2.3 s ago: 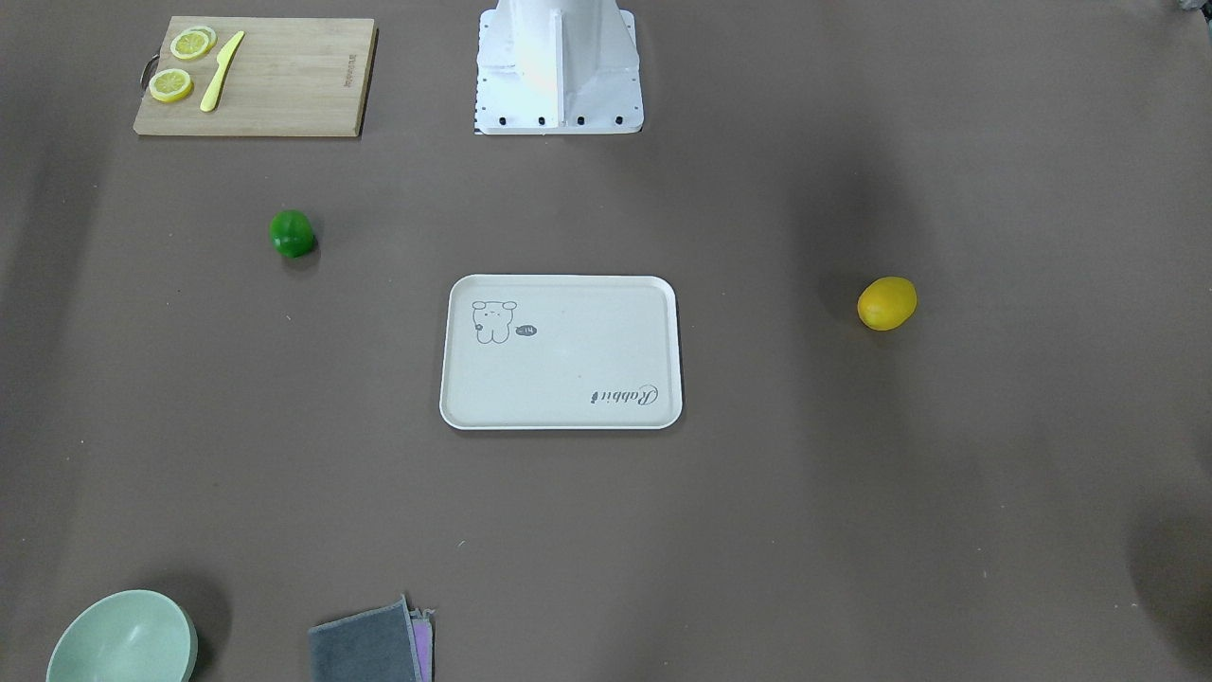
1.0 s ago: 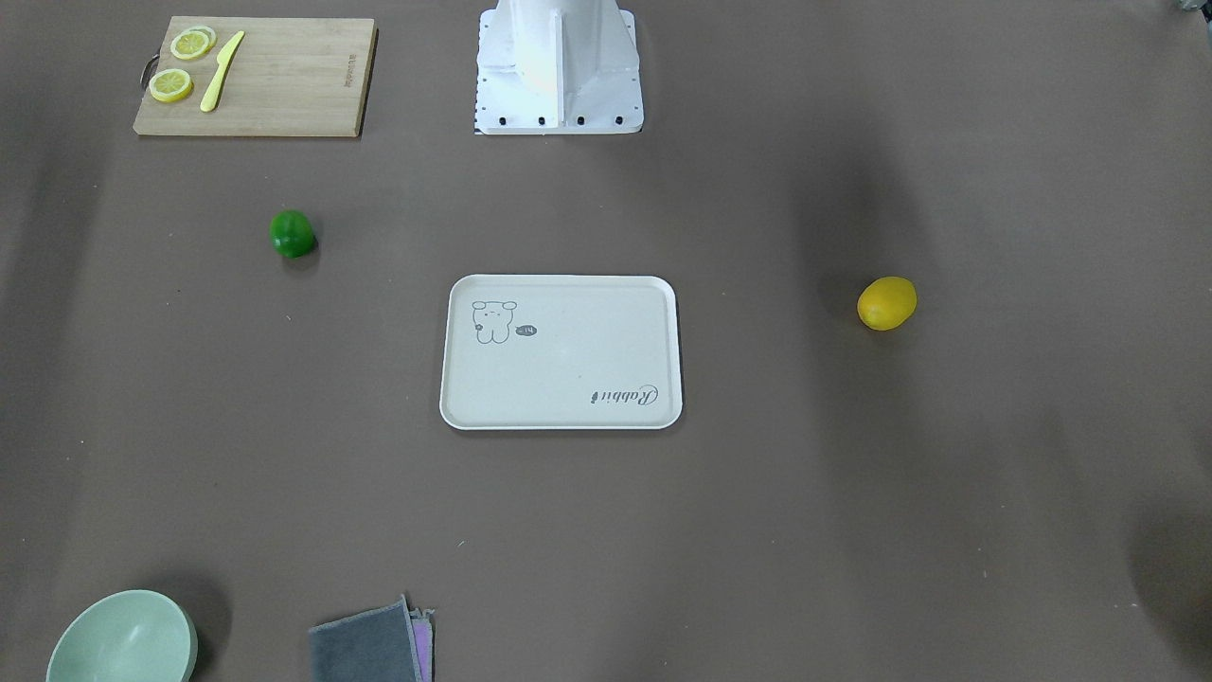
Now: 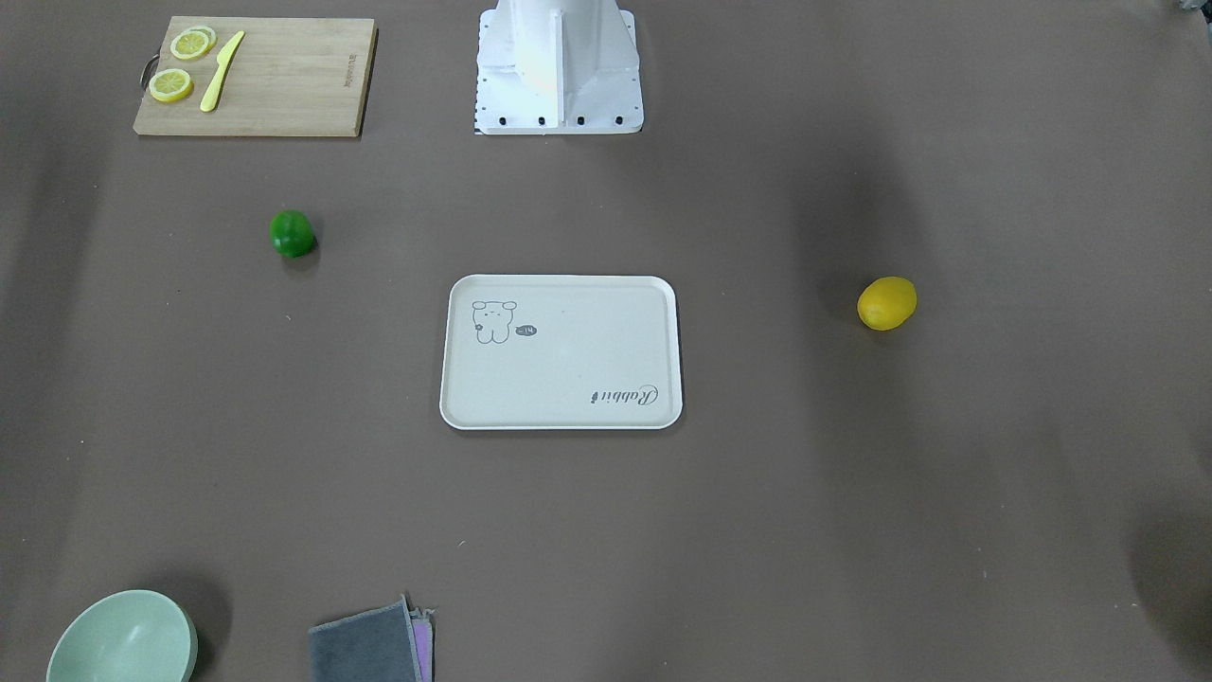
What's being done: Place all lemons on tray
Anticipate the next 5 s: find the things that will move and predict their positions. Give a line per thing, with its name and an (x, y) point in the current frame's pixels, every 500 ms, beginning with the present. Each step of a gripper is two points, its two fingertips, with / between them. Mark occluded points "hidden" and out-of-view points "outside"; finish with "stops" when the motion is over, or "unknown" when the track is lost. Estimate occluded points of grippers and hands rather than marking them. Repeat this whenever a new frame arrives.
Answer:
green lime: (292, 233) (292, 233) (292, 233) (292, 233) (292, 233) (292, 233) (292, 233) (292, 233) (292, 234) (297, 241) (306, 254)
robot's left gripper: outside outside outside outside outside/(1187, 297) outside/(1163, 301) outside/(1160, 298) outside/(1159, 295) outside/(1158, 295) (1207, 314)/(1135, 300) (1106, 322)/(1037, 304)
robot's right gripper: outside outside outside (25, 268)/outside (188, 287)/(117, 298) (291, 267)/(227, 276) (315, 237)/(253, 246) (322, 222)/(261, 231) (325, 225)/(270, 233) (315, 239)/(280, 245) (318, 254)/(282, 260)

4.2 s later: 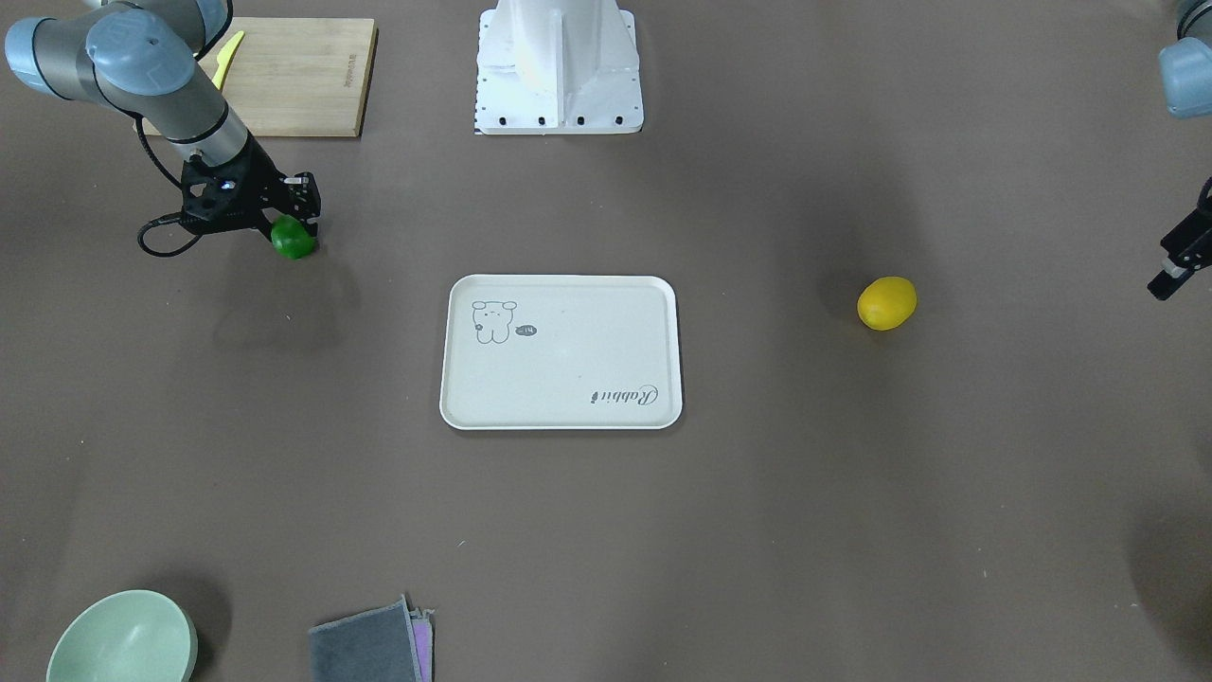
green lime: (292, 235) (301, 247) (311, 260) (324, 271) (347, 281) (369, 291) (388, 301) (407, 313) (426, 325) (457, 334) (488, 343)
yellow lemon: (886, 303) (886, 303) (886, 303) (886, 303) (886, 303) (886, 303) (886, 303) (838, 298) (788, 295) (731, 310) (674, 325)
robot's left gripper: outside/(1157, 296) (1166, 316)/(1095, 302) (1056, 323)/(990, 299) (981, 322)/(920, 286) (928, 319)/(874, 278) (914, 326)/(863, 284) (913, 331)/(865, 290) (876, 312)/(843, 281) (790, 319)/(753, 290) (721, 334)/(677, 310) (682, 340)/(636, 318)
robot's right gripper: (319, 232)/(278, 238) (312, 246)/(276, 251) (329, 261)/(292, 268) (350, 267)/(312, 275) (373, 277)/(335, 286) (395, 287)/(356, 296) (412, 297)/(374, 307) (424, 302)/(384, 311) (453, 323)/(413, 332) (492, 352)/(453, 360) (518, 345)/(480, 353)

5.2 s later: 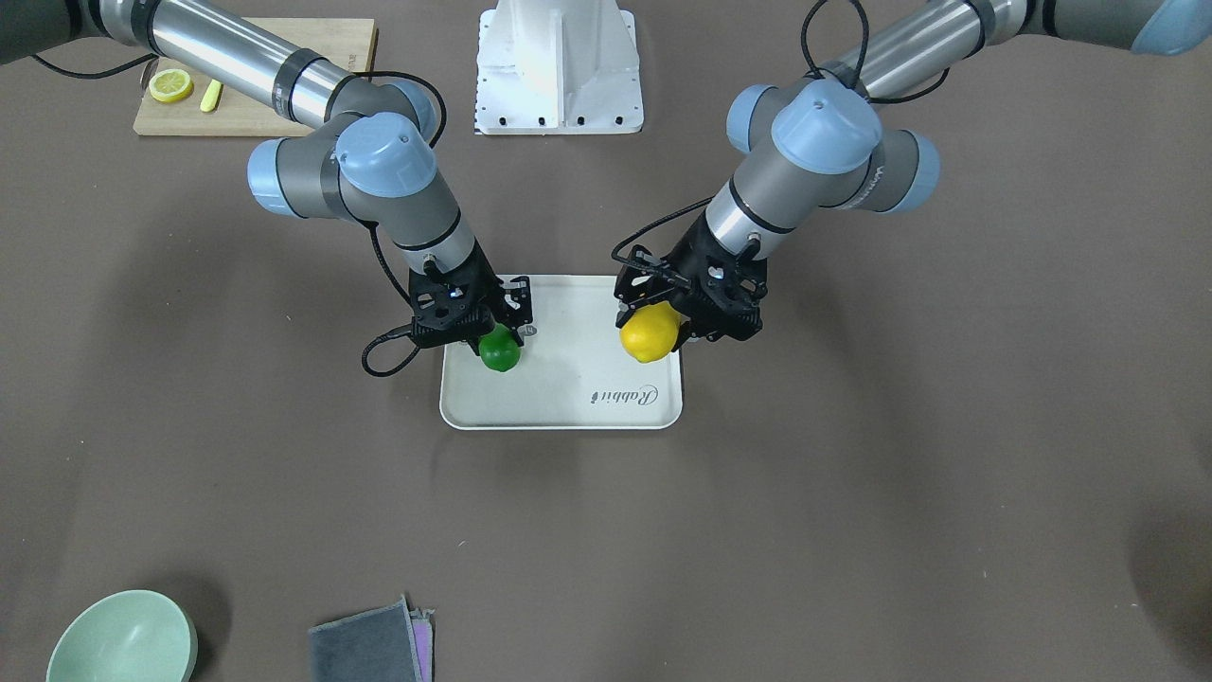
yellow lemon: (651, 332) (627, 325) (604, 318) stops
robot's left gripper: (669, 346)/(622, 325) (638, 343)/(593, 324) (624, 333)/(580, 317) (658, 358)/(594, 337) (774, 418)/(702, 396) (951, 444)/(873, 420) (1145, 423)/(1062, 404) outside outside outside outside
robot's right gripper: (521, 344)/(484, 352) (534, 350)/(468, 365) (486, 376)/(415, 391) (407, 384)/(334, 400) (251, 388)/(172, 412) (133, 402)/(46, 424) outside outside outside outside outside

